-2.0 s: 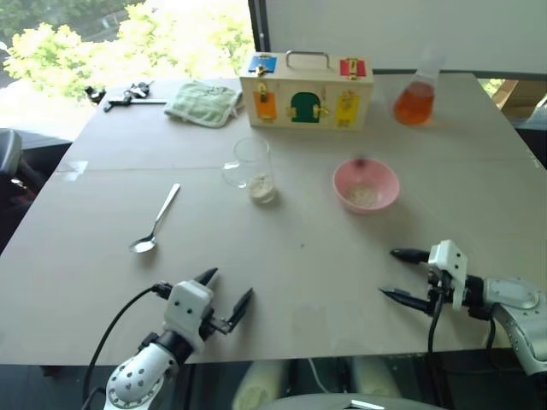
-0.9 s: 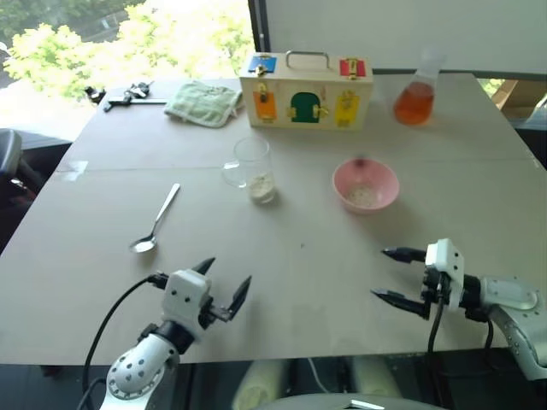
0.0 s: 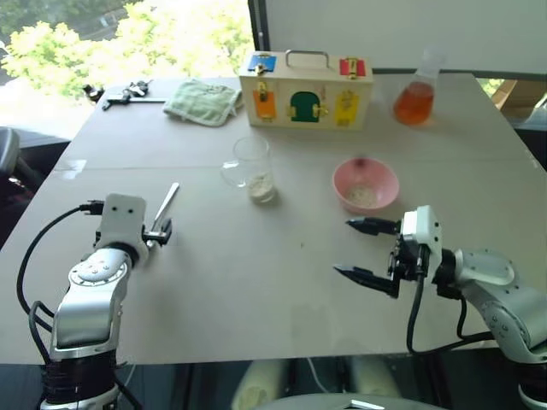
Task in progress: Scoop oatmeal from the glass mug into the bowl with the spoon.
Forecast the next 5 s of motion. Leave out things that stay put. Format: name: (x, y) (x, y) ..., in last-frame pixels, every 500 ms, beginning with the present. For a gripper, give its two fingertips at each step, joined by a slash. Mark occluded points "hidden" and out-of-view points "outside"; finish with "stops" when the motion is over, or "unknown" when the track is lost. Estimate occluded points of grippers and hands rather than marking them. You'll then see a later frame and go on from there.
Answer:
metal spoon: (156, 221) (150, 217) (156, 240) (236, 250) (293, 251) (296, 247) (297, 245) (296, 244) (313, 238) (322, 229) (330, 216)
left gripper: (133, 220)/(170, 219) (147, 220)/(153, 220) (152, 246)/(158, 246) (232, 253)/(237, 255) (284, 253)/(286, 257) (287, 247)/(289, 252) (289, 245)/(291, 249) (287, 239)/(294, 255) (214, 186)/(244, 208) (175, 162)/(212, 177) (189, 159)/(223, 173)
right gripper: (345, 222)/(332, 266) (347, 221)/(332, 264) (347, 216)/(332, 260) (339, 223)/(322, 249) (321, 221)/(304, 237) (320, 231)/(312, 239) (320, 235)/(315, 240) (321, 233)/(317, 238) (338, 229)/(334, 233) (348, 221)/(344, 225) (356, 210)/(353, 214)

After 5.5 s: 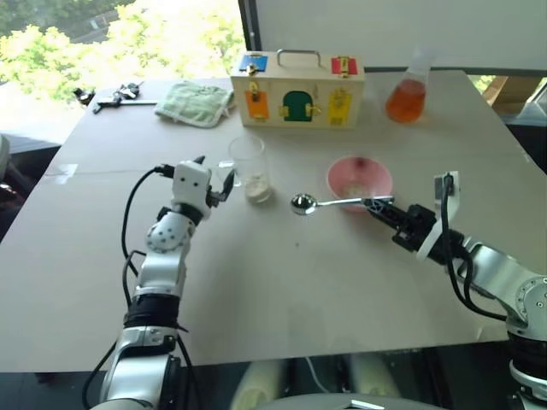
metal spoon: (338, 202) (338, 202) (342, 152) (341, 151) (326, 165) (318, 171) (313, 168) (322, 169) (331, 161) (329, 158) (326, 158)
glass mug with oatmeal: (252, 171) (241, 173) (268, 171) (277, 170) (292, 173) (297, 174) (300, 173) (299, 173) (287, 171) (280, 169) (277, 168)
left gripper: (204, 156)/(234, 169) (209, 156)/(218, 162) (246, 141)/(251, 144) (259, 136)/(265, 141) (277, 138)/(282, 143) (286, 138)/(291, 144) (291, 135)/(295, 141) (286, 138)/(291, 143) (270, 136)/(275, 141) (260, 136)/(264, 141) (256, 137)/(261, 141)
right gripper: (365, 199)/(362, 202) (365, 198)/(362, 201) (371, 145)/(368, 149) (365, 143)/(362, 147) (345, 154)/(342, 158) (332, 162)/(329, 166) (328, 160)/(325, 164) (342, 160)/(338, 164) (354, 152)/(351, 156) stops

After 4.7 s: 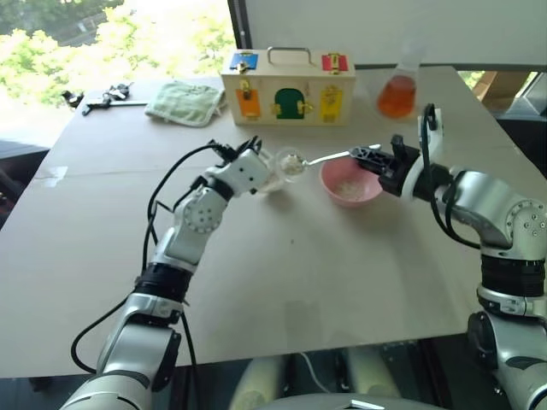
metal spoon: (327, 158) (325, 159) (331, 157) (359, 154) (383, 167) (389, 173) (393, 157) (361, 118) (317, 142) (330, 138) (283, 159)
glass mug with oatmeal: (278, 168) (276, 168) (270, 165) (263, 162) (260, 161) (260, 161) (261, 161) (269, 161) (284, 160) (282, 160) (277, 160)
left gripper: (257, 136)/(262, 141) (255, 136)/(260, 141) (244, 134)/(249, 139) (235, 132)/(240, 137) (232, 132)/(238, 136) (231, 132)/(237, 136) (232, 132)/(238, 136) (241, 132)/(246, 136) (258, 132)/(264, 137) (256, 132)/(261, 136) (251, 138)/(257, 142)
right gripper: (352, 149)/(349, 154) (350, 151)/(347, 156) (357, 150)/(353, 155) (386, 148)/(383, 152) (406, 160)/(402, 164) (401, 166)/(397, 171) (396, 153)/(391, 158) (387, 114)/(384, 118) (341, 135)/(338, 140) (357, 128)/(353, 133) (350, 142)/(345, 147)

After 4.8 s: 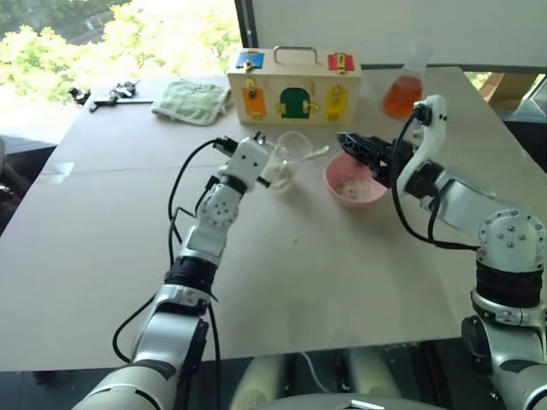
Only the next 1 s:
metal spoon: (295, 162) (258, 154) (256, 157)
glass mug with oatmeal: (285, 160) (261, 160) (263, 163)
left gripper: (259, 132)/(264, 136) (236, 151)/(243, 153) (203, 166)/(241, 176)
right gripper: (341, 132)/(337, 138) (367, 161)/(362, 165) (394, 225)/(380, 229)

